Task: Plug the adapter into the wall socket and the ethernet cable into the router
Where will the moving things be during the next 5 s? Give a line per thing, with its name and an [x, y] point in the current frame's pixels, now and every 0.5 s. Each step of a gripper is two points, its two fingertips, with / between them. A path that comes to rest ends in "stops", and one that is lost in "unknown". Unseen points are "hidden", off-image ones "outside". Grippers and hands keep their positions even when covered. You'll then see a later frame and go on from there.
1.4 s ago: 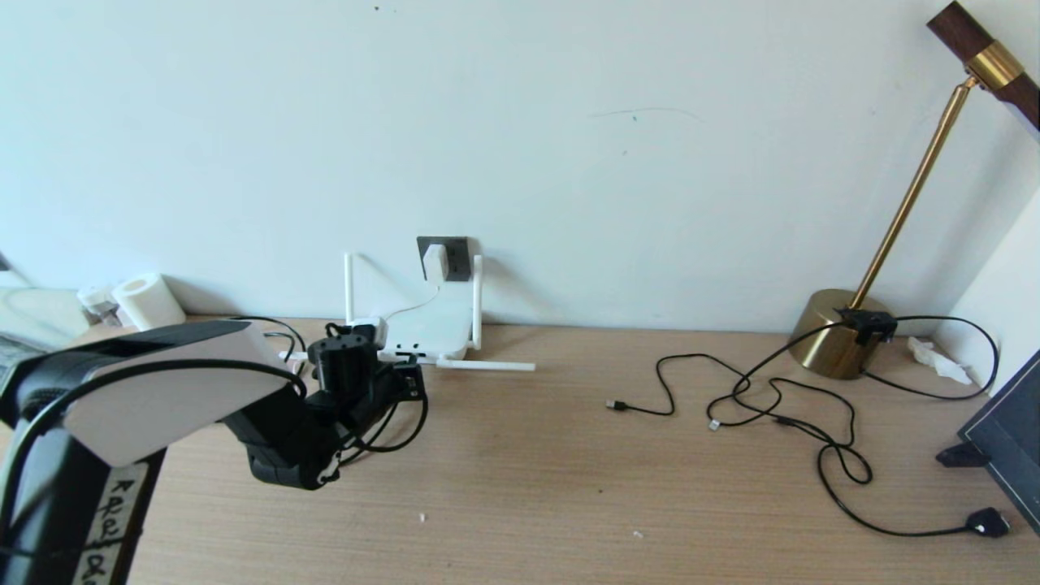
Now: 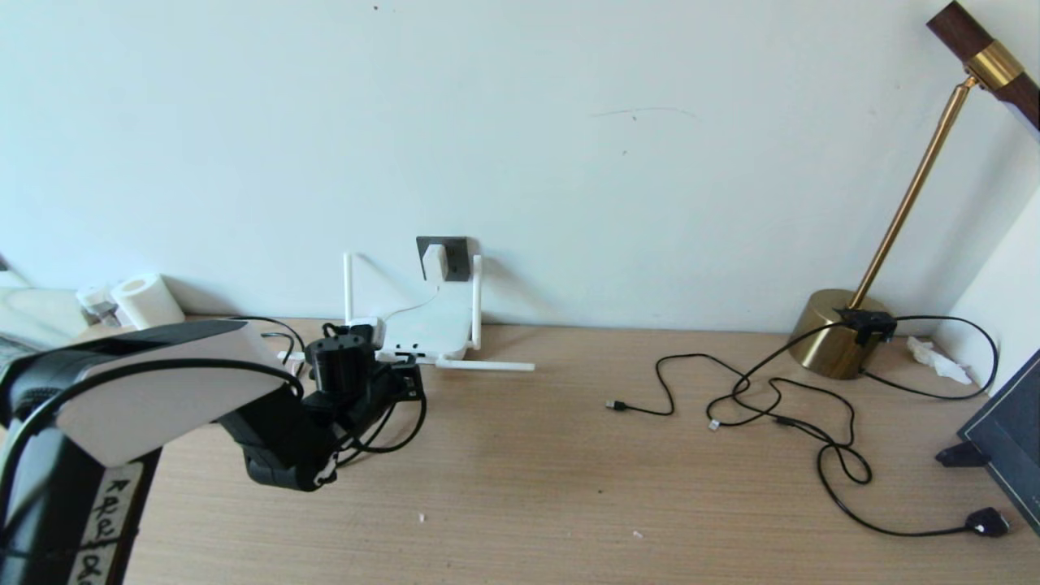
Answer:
black ethernet cable: [343, 431] [342, 431] [341, 430] [340, 429] [340, 429] [341, 429] [354, 440] stops
black robot gripper: [388, 367]/[398, 370] [388, 367]/[397, 370] [387, 367]/[396, 370] [385, 367]/[395, 370] [385, 367]/[395, 370] [384, 366]/[397, 370] [369, 362]/[402, 369] [356, 362]/[408, 371] [354, 364]/[409, 373] [370, 383]/[426, 395] [393, 400]/[449, 413]

